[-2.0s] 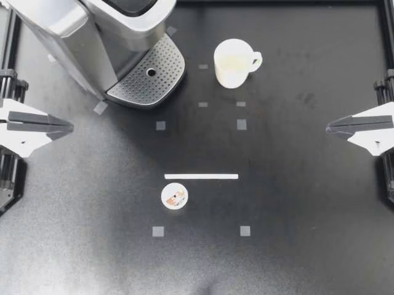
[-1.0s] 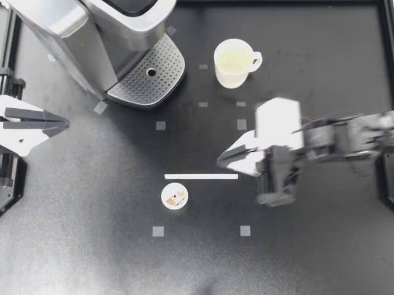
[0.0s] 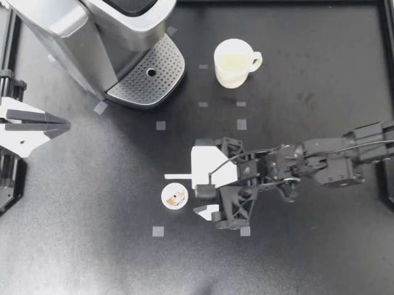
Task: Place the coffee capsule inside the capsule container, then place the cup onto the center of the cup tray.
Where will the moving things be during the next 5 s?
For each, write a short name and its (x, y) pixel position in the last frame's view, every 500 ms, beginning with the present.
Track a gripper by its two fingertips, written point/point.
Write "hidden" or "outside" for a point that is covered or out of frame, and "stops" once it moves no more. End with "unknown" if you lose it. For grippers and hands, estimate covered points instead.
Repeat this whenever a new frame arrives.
white coffee capsule: (175, 196) (175, 196) (175, 196) (175, 196) (184, 191) (197, 185) (220, 175) (243, 165) (249, 161) (250, 158) (250, 156)
robot's left gripper: (68, 127)/(68, 132) (68, 127)/(68, 132) (68, 127)/(68, 132) (68, 127)/(67, 133) (68, 127)/(67, 132) (122, 93)/(122, 98) (158, 82)/(159, 87) (184, 99)/(185, 103) (172, 49)/(173, 53) (165, 47)/(166, 50) (162, 42)/(163, 45)
robot's right gripper: (197, 216)/(197, 169) (186, 218)/(185, 172) (177, 219)/(176, 173) (174, 216)/(174, 178) (174, 210)/(174, 183) (197, 199)/(197, 170) (222, 193)/(220, 161) (249, 181)/(247, 149) (260, 173)/(259, 141) (259, 173)/(258, 140) (256, 170)/(255, 138)

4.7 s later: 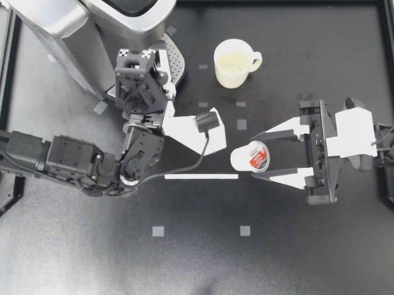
white coffee capsule: (251, 157) (250, 155) (249, 153) (248, 152) (248, 151) (246, 150) (243, 148) (238, 132) (214, 75) (185, 12) (174, 12)
silver coffee machine lid: (130, 11) (130, 10) (130, 9) (128, 8) (127, 7) (124, 5) (114, 3) (108, 2) stops
robot's left gripper: (163, 45)/(164, 48) (159, 33)/(160, 35) (154, 24)/(155, 27) (148, 13)/(148, 16) outside outside outside outside outside outside outside
robot's right gripper: (258, 172)/(257, 140) (255, 167)/(255, 135) (255, 167)/(254, 134) (255, 167)/(255, 134) (255, 166)/(254, 134) (253, 165)/(252, 132) (250, 163)/(250, 130) (248, 161)/(248, 127) (233, 80)/(241, 45) (184, 28)/outside (166, 25)/outside

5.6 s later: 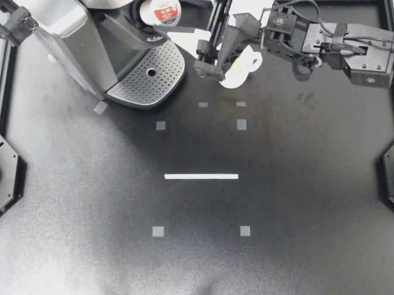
white coffee capsule: (161, 11) (155, 12) (152, 13) (151, 14) (151, 14) hidden hidden hidden hidden hidden hidden
silver coffee machine lid: (108, 2) (108, 2) (108, 2) (108, 2) (108, 2) (118, 5) (126, 7) (128, 9) (129, 10) stops
robot's left gripper: outside outside outside outside outside outside outside outside outside/(133, 2) outside outside
robot's right gripper: (162, 24)/outside (153, 25)/outside (149, 32)/outside (181, 59)/(197, 6) (208, 57)/(221, 18) (220, 55)/(233, 15) (226, 59)/(239, 19) (229, 64)/(241, 23) (241, 70)/(253, 29) (246, 74)/(257, 32) (249, 60)/(260, 23)

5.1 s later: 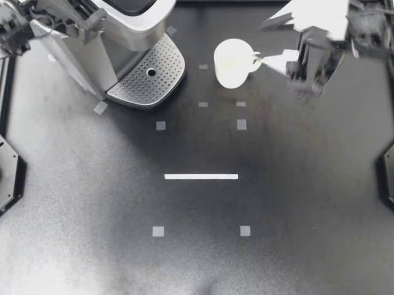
cream cup with handle: (235, 63) (235, 63) (235, 63) (235, 63) (235, 63) (235, 63) (233, 64) (216, 64) (187, 64) (170, 60) (162, 60)
robot's right gripper: (257, 58)/(266, 21) (288, 50)/(290, 17) (271, 58)/(270, 24) (266, 65)/(265, 33) (260, 75)/(259, 44) (257, 75)/(257, 51) (255, 64)/(255, 58) (241, 69)/(241, 64) (210, 66)/(210, 61) (192, 62)/(192, 57) (184, 61)/(184, 57)

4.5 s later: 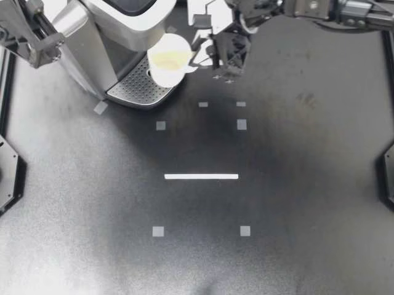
cream cup with handle: (170, 60) (162, 60) (156, 61) stops
robot's right gripper: (192, 62)/(192, 57) (184, 61)/(184, 57) (178, 63)/(177, 58) (177, 63)/(177, 59) (177, 76)/(176, 51) (192, 75)/(192, 49) (229, 80)/(231, 57) (241, 81)/(243, 67) stops

